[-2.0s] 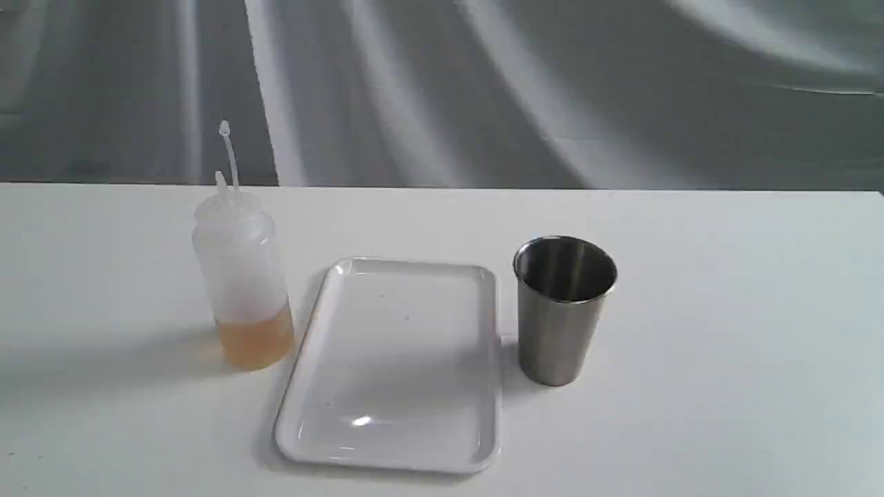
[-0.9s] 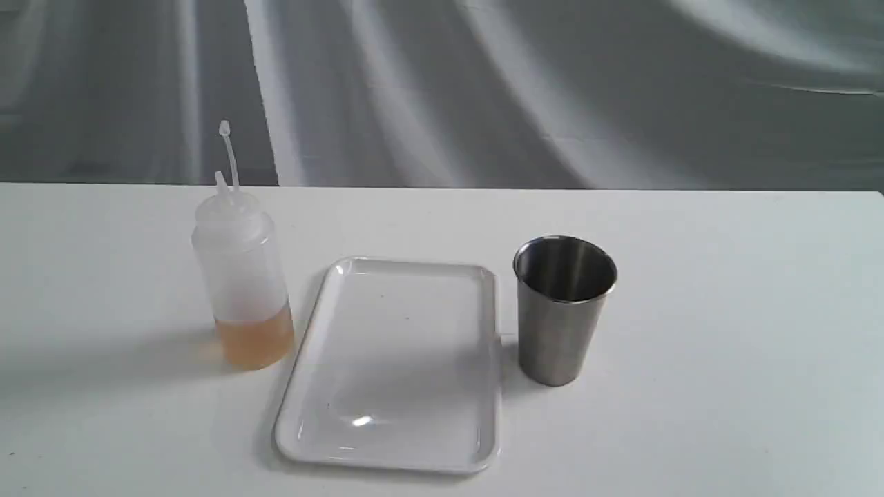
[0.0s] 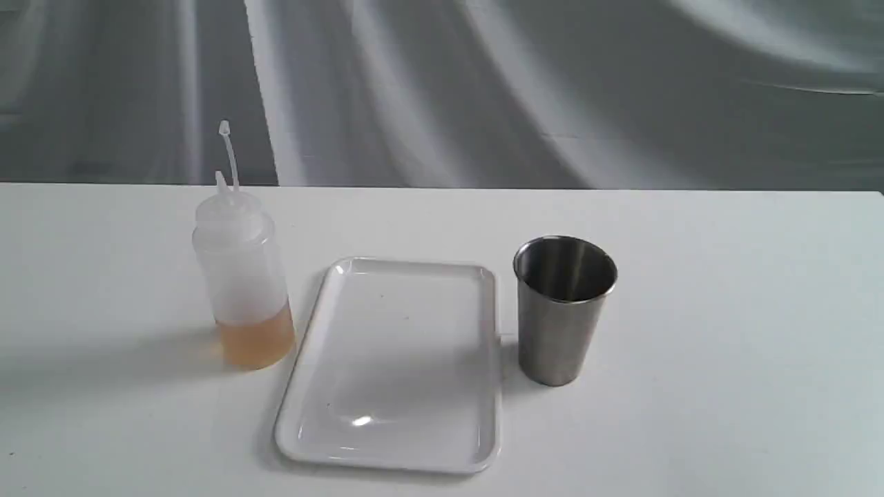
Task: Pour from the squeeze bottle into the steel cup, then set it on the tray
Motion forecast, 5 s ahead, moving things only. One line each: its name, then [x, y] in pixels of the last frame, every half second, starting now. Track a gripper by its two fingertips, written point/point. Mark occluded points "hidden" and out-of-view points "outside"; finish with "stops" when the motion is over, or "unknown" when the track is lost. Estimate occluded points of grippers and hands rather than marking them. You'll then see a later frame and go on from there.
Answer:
robot's right gripper: outside outside outside outside outside outside outside outside outside outside [442, 59]/[442, 59]

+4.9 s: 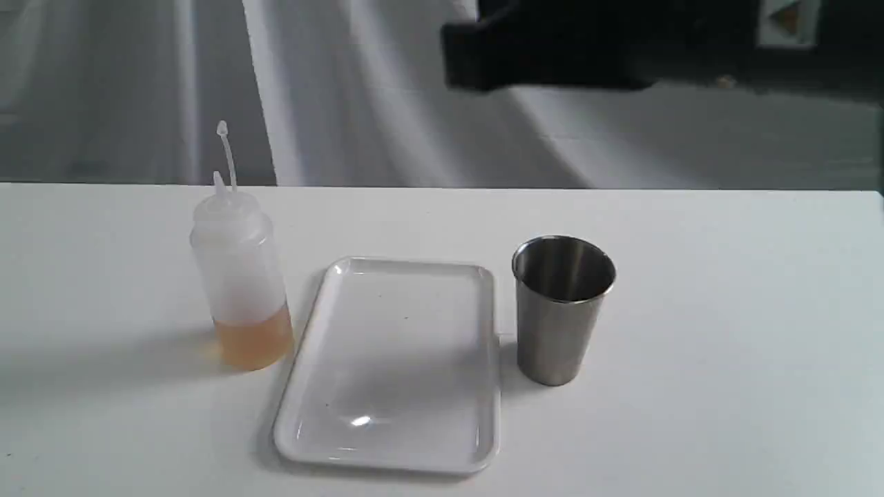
robot's right gripper: outside [306, 209]/[306, 209] [252, 266]/[252, 266] [212, 330]/[317, 260] [167, 311]/[286, 241] [176, 310]/[286, 255] [186, 319]/[287, 263] [201, 311]/[296, 259] [199, 308]/[292, 257] [189, 301]/[283, 251] [206, 300]/[265, 263]

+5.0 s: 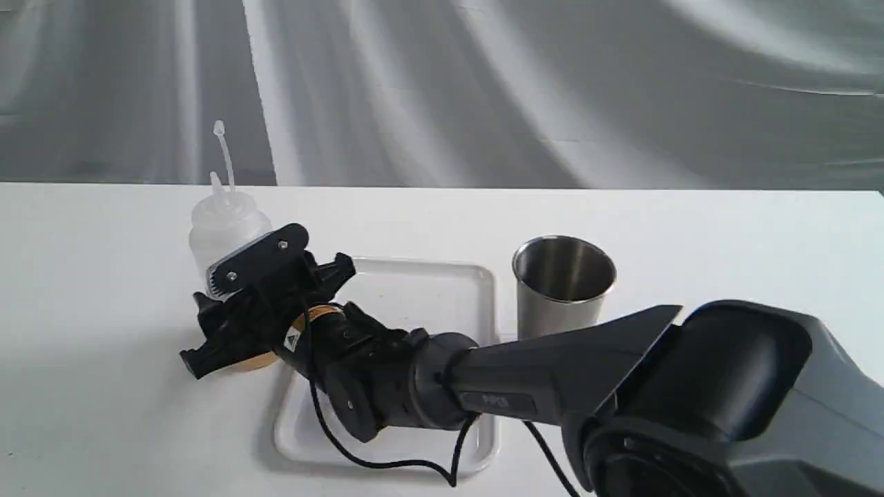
translucent squeeze bottle with amber liquid: [240, 279] [204, 196] [169, 102] [207, 37] [384, 54] [620, 108] [805, 156] [781, 179] [758, 202] [741, 218] [743, 212]
robot's right gripper: [206, 300]/[265, 263] [179, 248]/[241, 208] [96, 120]/[181, 82] outside [381, 61]/[506, 10] [662, 146]/[781, 97] [752, 192]/[858, 135] [723, 274]/[788, 214] [700, 252]/[745, 186] [732, 247]/[754, 173] [742, 242]/[741, 165]

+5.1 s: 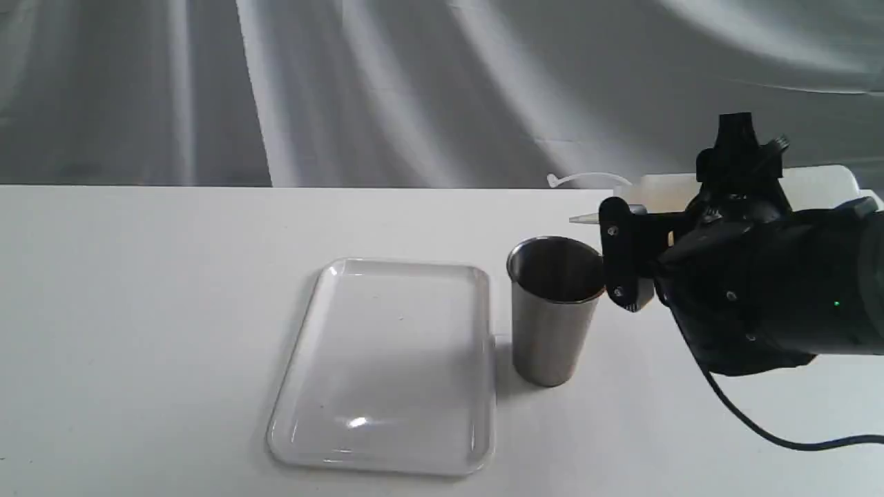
translucent squeeze bottle with amber liquid: [743, 211] [743, 202] [743, 200] [743, 199] [743, 200] [751, 223] [747, 253] [730, 246] [759, 157] [676, 116] [548, 133]
robot's right gripper: [744, 242]/[739, 166] [755, 235]/[735, 160] [757, 234]/[734, 160] [759, 233]/[733, 160] [755, 234]/[737, 159] [743, 266]/[748, 189] [734, 293]/[760, 219] [703, 287]/[761, 229] [708, 188]/[803, 152] [611, 136]/[711, 103] [471, 184]/[562, 142]

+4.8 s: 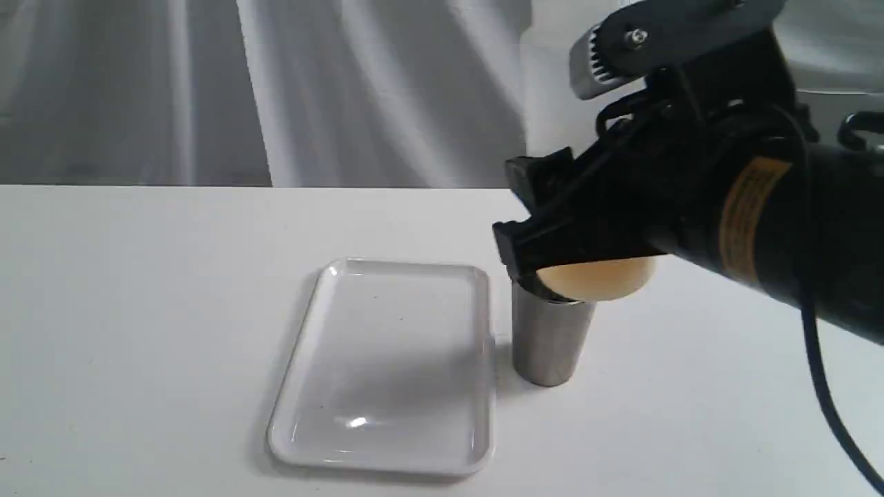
translucent squeeze bottle with amber liquid: [588, 124] [487, 146] [406, 124] [367, 183] [352, 249] [371, 267] [370, 281] [365, 293] [365, 298] stops
robot's right gripper: [507, 171]/[600, 130] [398, 215]/[487, 167] [284, 99]/[384, 45] [286, 242]/[361, 181] [301, 281]/[369, 231] [325, 280]/[392, 246] [327, 297]/[391, 265] [323, 303]/[387, 271] [327, 318]/[389, 285] stops

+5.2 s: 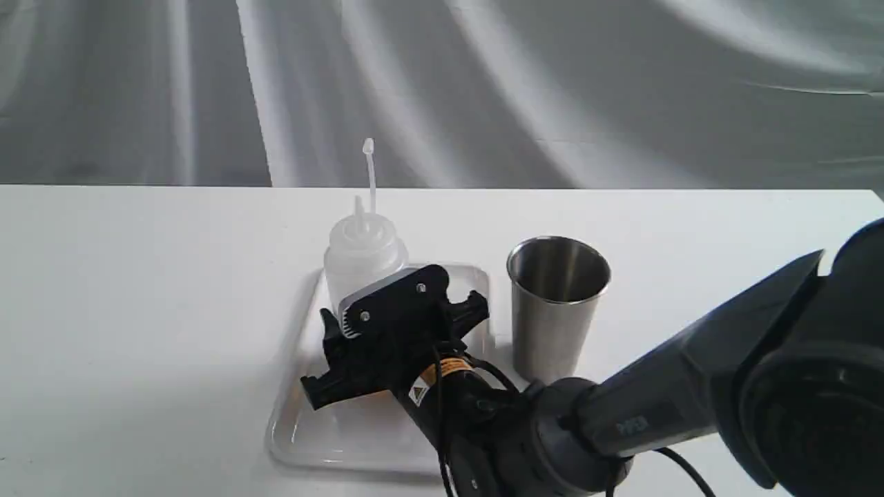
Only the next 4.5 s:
robot's right gripper: [330, 317]/[393, 286] [312, 319]/[400, 276] [305, 331]/[401, 280] [310, 334]/[409, 278] [307, 340]/[415, 271] [331, 333]/[462, 246] [311, 476]/[333, 429] outside outside outside

